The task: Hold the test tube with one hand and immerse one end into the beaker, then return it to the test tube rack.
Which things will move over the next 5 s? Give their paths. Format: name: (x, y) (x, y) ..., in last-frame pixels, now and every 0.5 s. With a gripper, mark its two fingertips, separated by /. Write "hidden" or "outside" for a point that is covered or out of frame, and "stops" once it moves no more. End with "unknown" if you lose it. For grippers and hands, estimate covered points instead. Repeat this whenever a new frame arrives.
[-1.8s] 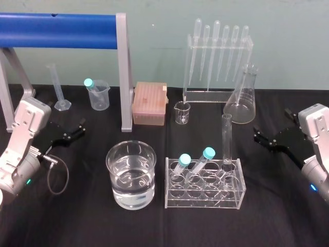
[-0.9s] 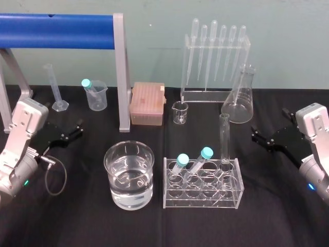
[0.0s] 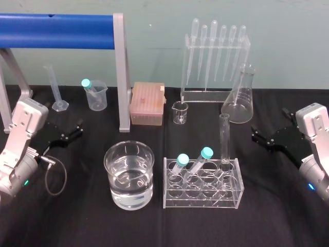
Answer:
glass test tube: (225, 151) (225, 151) (225, 151) (225, 151) (225, 151) (225, 151) (225, 151) (225, 151) (227, 150) (229, 147) (232, 134)
robot's right gripper: (252, 124)/(281, 110) (258, 102)/(287, 88) (238, 97)/(260, 76) (215, 121)/(233, 99) (208, 128)/(225, 108) (206, 132)/(224, 112) (207, 132)/(224, 112) (209, 128)/(221, 114) (214, 124)/(218, 119) (214, 124)/(218, 119) (219, 109)/(223, 104)

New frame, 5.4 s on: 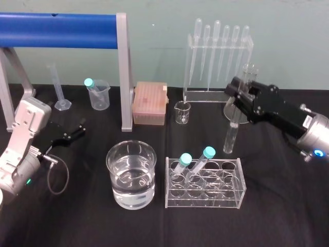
glass test tube: (235, 117) (234, 102) (234, 102) (232, 102) (212, 96) (186, 97) (160, 101) (142, 110) (132, 122) (129, 130) (127, 136)
robot's right gripper: (224, 86)/(228, 81) (222, 75)/(227, 70) (222, 75)/(227, 70) (222, 75)/(227, 70) (202, 67)/(205, 61) (167, 63)/(170, 56) (139, 75)/(140, 67) (123, 86)/(123, 78) (113, 99)/(113, 91) (108, 109)/(108, 102) (106, 115)/(107, 108)

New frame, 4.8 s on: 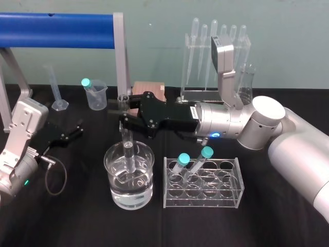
glass test tube: (127, 134) (128, 140) (129, 143) stops
robot's right gripper: (107, 113)/(107, 106) (107, 121)/(107, 115) (108, 125)/(108, 118) stops

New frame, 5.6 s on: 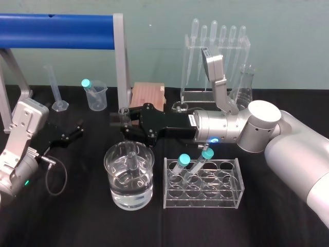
glass test tube: (129, 143) (129, 143) (129, 143) (129, 143) (129, 143) (129, 143) (129, 143) (129, 142) (130, 139) (137, 109) (158, 78)
robot's right gripper: (109, 126)/(109, 119) (109, 126)/(109, 119) (109, 126)/(109, 119) (109, 126)/(109, 119) (109, 126)/(109, 119) (109, 126)/(109, 119) (109, 126)/(109, 119) (109, 126)/(109, 119) (108, 122)/(108, 115) (116, 89)/(116, 81) (142, 47)/(143, 39)

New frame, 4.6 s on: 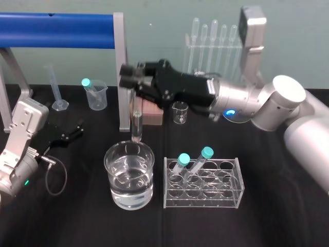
glass test tube: (138, 102) (162, 72) (196, 72) (225, 77) (239, 85) (246, 96) (245, 107) (240, 117) (235, 127) (232, 135) (229, 141)
robot's right gripper: (120, 78)/(120, 70) (147, 45)/(149, 37) (185, 43)/(188, 37) (216, 47)/(220, 40) (234, 54)/(237, 48) (240, 64)/(244, 58) (233, 81)/(236, 76) (225, 89)/(229, 84) (220, 99)/(224, 94) (217, 105)/(220, 101) (212, 114)/(215, 109)

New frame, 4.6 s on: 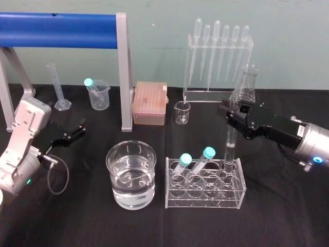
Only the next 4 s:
glass test tube: (231, 136) (229, 143) (227, 145) (226, 147) (226, 149) stops
robot's right gripper: (216, 107)/(219, 103) (211, 116)/(214, 112) (210, 121)/(213, 116) (210, 121)/(213, 116) (206, 125)/(214, 111) (207, 121)/(219, 102) (251, 76)/(276, 62) (266, 116)/(293, 108) (266, 117)/(293, 109)

